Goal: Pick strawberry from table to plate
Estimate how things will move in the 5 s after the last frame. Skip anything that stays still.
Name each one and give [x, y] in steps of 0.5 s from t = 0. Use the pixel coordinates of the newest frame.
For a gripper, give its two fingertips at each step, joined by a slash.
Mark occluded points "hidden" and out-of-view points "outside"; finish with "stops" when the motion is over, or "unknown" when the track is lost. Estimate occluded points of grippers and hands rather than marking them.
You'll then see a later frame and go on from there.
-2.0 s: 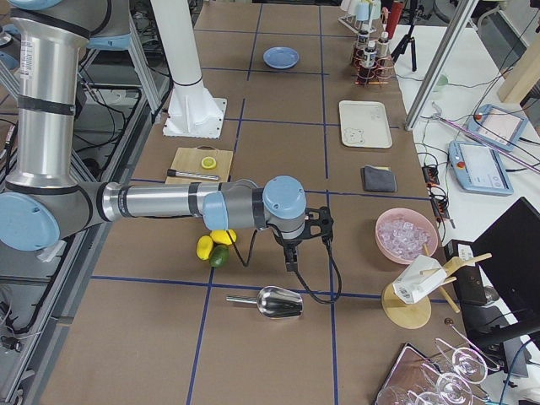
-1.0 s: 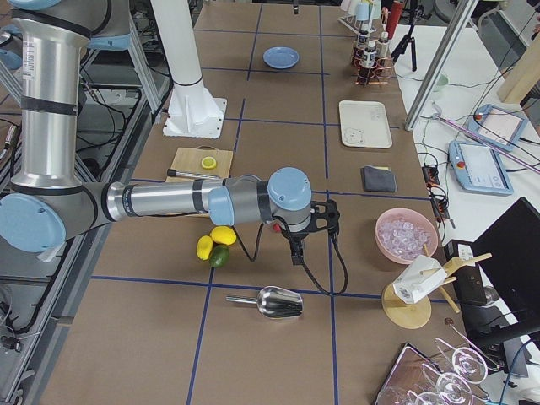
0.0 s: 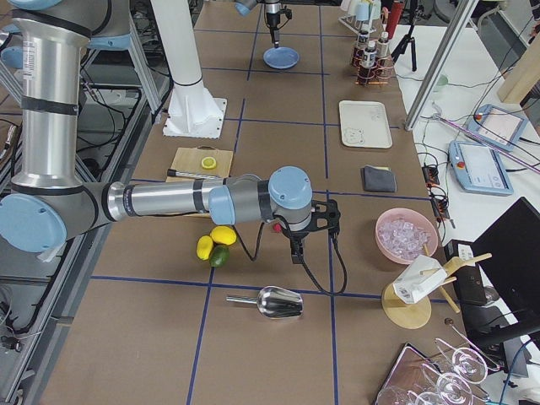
blue plate: [281, 57] [280, 57] [279, 56] [280, 55] [296, 52] [302, 76] [296, 94] [288, 107] [281, 117] stops
robot's left gripper: [273, 44]/[275, 49] [275, 47]/[277, 52] [277, 50]/[277, 52] [275, 45]/[275, 45] [288, 40]/[288, 40] [294, 67]/[294, 67] [279, 94]/[279, 94] [272, 103]/[273, 103] [276, 95]/[281, 100] [285, 77]/[294, 84] [287, 75]/[295, 82]
robot's right gripper: [298, 226]/[299, 256] [299, 225]/[301, 255] [301, 223]/[303, 253] [309, 213]/[309, 243] [309, 205]/[308, 233] [310, 192]/[309, 217] [304, 186]/[302, 209] [301, 183]/[300, 206] [298, 186]/[297, 207] [287, 195]/[286, 215] [280, 210]/[280, 230]

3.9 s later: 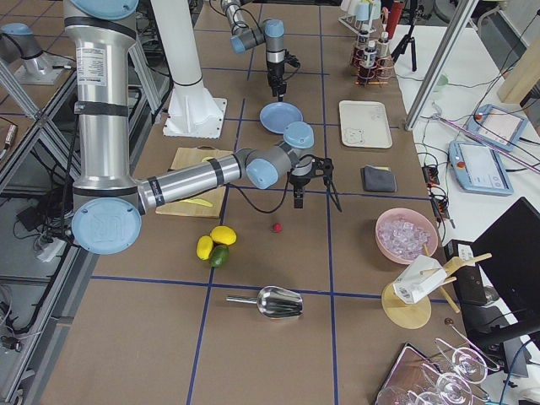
red strawberry: [277, 228] hidden hidden hidden hidden hidden [284, 212] [296, 180] [303, 142] [292, 121] [286, 116]
robot's left gripper: [274, 98]/[278, 102] [284, 79]/[293, 85] [287, 75]/[295, 82] [287, 75]/[295, 82] [288, 75]/[296, 82] [289, 74]/[297, 81] [292, 72]/[300, 78] [304, 60]/[312, 67] [313, 48]/[317, 57] [312, 35]/[314, 45] [315, 24]/[314, 34]
robot's right gripper: [299, 185]/[299, 207] [288, 193]/[287, 213] [280, 208]/[281, 228] [280, 214]/[280, 234] [280, 215]/[280, 234] [280, 219]/[280, 232] [283, 217]/[283, 224] [300, 179]/[300, 186] [305, 130]/[305, 135] [293, 113]/[293, 118] [287, 114]/[287, 119]

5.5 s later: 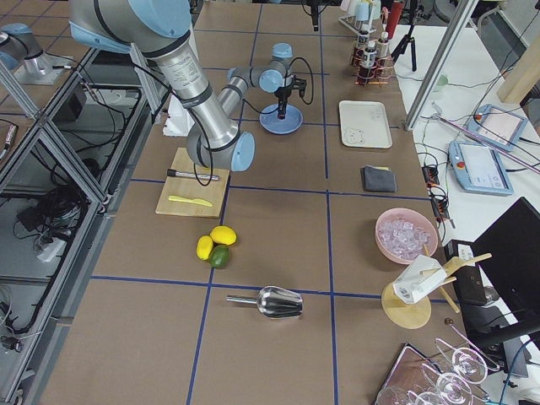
robot's left gripper: [315, 23]/[315, 32] [316, 22]/[316, 32] [316, 22]/[316, 31] [317, 19]/[317, 28] [320, 1]/[317, 11] outside outside stops
robot's right gripper: [283, 115]/[282, 119] [283, 117]/[282, 121] [284, 112]/[282, 121] [289, 99]/[286, 113] [295, 104]/[294, 118] [306, 145]/[312, 163] [309, 200]/[317, 225] [305, 224]/[312, 250] [296, 249]/[300, 279] [290, 259]/[292, 290] [291, 259]/[293, 290]

